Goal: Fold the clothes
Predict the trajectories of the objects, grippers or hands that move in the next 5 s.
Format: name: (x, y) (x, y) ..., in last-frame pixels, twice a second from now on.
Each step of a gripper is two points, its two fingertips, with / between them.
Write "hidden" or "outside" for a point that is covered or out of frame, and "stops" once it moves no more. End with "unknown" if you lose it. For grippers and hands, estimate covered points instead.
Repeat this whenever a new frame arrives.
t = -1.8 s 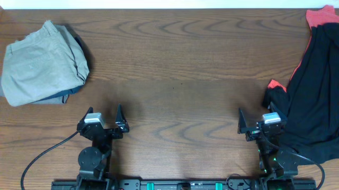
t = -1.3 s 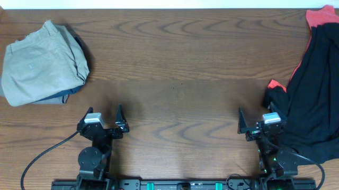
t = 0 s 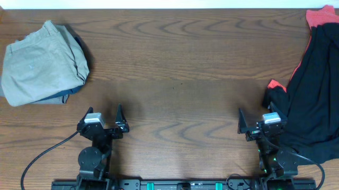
black t-shirt: (315, 101) (315, 101) (315, 101) (315, 101) (315, 101) (315, 101) (315, 101) (315, 101) (315, 99) (317, 94) (286, 80)
robot's right gripper: (240, 109)/(270, 103) (240, 109)/(270, 103) (240, 109)/(269, 104) (241, 111)/(270, 108) (242, 107)/(270, 105) (243, 98)/(268, 99) (271, 98)/(281, 101) (267, 95)/(277, 98) (270, 96)/(270, 96) (308, 70)/(308, 70) (281, 33)/(281, 33)

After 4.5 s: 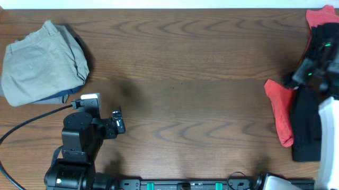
black t-shirt: (317, 94) (286, 80) (255, 66) (253, 65) (250, 65) (250, 65) (245, 67) (219, 75) (204, 82) stops
robot's left gripper: (90, 110)/(120, 108) (90, 110)/(120, 108) (90, 110)/(120, 108) (90, 109)/(120, 107) (90, 108)/(120, 106) (90, 108)/(120, 106) (90, 108)/(120, 106) (90, 104)/(119, 102) (95, 105)/(124, 101) (120, 115)/(139, 107) (141, 116)/(153, 111)
robot's right gripper: (308, 70)/(308, 70) (281, 33)/(281, 33) (215, 53)/(215, 53) (183, 33)/(204, 24) (210, 82)/(231, 77) (211, 92)/(227, 91) (202, 96)/(202, 96) (145, 118)/(154, 112) (199, 88)/(223, 88) (243, 88)/(265, 97) (251, 90)/(273, 100)

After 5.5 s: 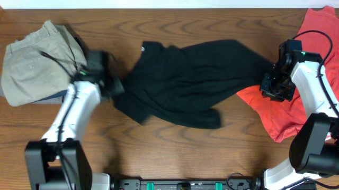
black t-shirt: (185, 81) (174, 79) (173, 79) (173, 79) (173, 79) (172, 79) (171, 81) (169, 84) (167, 87) (169, 89) (174, 91)
red shirt: (307, 83) (307, 83) (312, 83) (316, 82) (316, 82) (316, 83) (318, 85) stops
robot's left gripper: (112, 89)/(113, 89) (108, 102)/(129, 92) (144, 115)/(160, 109) (146, 124)/(164, 118) (150, 115)/(167, 109) (149, 120)/(166, 112) (153, 120)/(154, 119) (118, 126)/(119, 126) (118, 135)/(127, 129) stops
robot's right gripper: (265, 97)/(270, 99) (263, 101)/(267, 102) (262, 114)/(263, 114) (305, 130)/(309, 136) (277, 99)/(282, 104) (294, 125)/(300, 130) (286, 102)/(292, 108) (258, 96)/(266, 100) (249, 94)/(257, 99) (244, 89)/(252, 94) (255, 98)/(255, 98)

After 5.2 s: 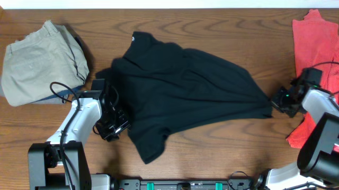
black t-shirt: (176, 91) (178, 92) (179, 93) (179, 94) (179, 94) (179, 94) (180, 94) (181, 94) (181, 94) (193, 79) (220, 84)
robot's left gripper: (120, 137)/(130, 130) (120, 141)/(132, 133) (120, 141)/(132, 133) (119, 141)/(133, 133) (119, 144)/(133, 136) (119, 144)/(133, 136) (122, 141)/(136, 133) (133, 137)/(147, 132) (142, 137)/(143, 137) (125, 84)/(126, 83) (72, 34)/(73, 34)
robot's right gripper: (272, 104)/(272, 104) (264, 115)/(277, 125) (270, 114)/(271, 115) (275, 116)/(279, 121) (266, 118)/(278, 130) (269, 122)/(270, 123) (270, 120)/(270, 120) (274, 121)/(274, 121) (275, 122)/(275, 122) (298, 90)/(298, 90) outside

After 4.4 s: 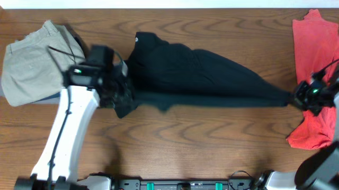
black t-shirt: (188, 78) (215, 83) (248, 93) (269, 100) (269, 100) (269, 100) (269, 100) (268, 101) (234, 92) (210, 84) (192, 79)
robot's left gripper: (130, 95)/(130, 95) (83, 39)/(84, 39) (96, 49)/(97, 49) (159, 66)/(162, 66) (195, 90)/(203, 93) (216, 109)/(225, 114) (223, 111)/(235, 121) (222, 119)/(222, 120) (164, 89)/(165, 90) (116, 64)/(126, 62) (143, 75)/(157, 74)
robot's right gripper: (290, 98)/(290, 98) (336, 59)/(336, 59) outside outside outside outside outside outside (332, 80)/(332, 80) (293, 101)/(293, 101) (293, 101)/(293, 101)

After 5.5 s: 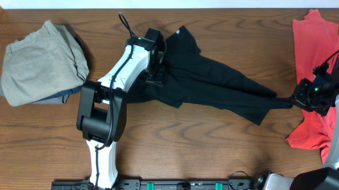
black t-shirt: (192, 79) (192, 79) (192, 78) (197, 74) (223, 88) (238, 97) (238, 98) (238, 98) (238, 98) (227, 95) (209, 90)
robot's left gripper: (146, 82)/(160, 84) (158, 86)/(160, 86) (146, 79)/(147, 79) (114, 44)/(114, 44) (91, 44)/(91, 44) (137, 60)/(138, 60) (176, 101)/(187, 101) (192, 113)/(204, 113) (191, 116)/(200, 116) (186, 110)/(186, 110) (123, 61)/(123, 60)
robot's right gripper: (293, 101)/(293, 101) (293, 101)/(293, 101) (297, 97)/(297, 97) (295, 81)/(295, 81) (329, 55)/(329, 55) (319, 51)/(319, 51) (319, 59)/(319, 59) (319, 61)/(319, 61) (320, 61)/(320, 61) (320, 63)/(320, 63) (296, 91)/(296, 91)

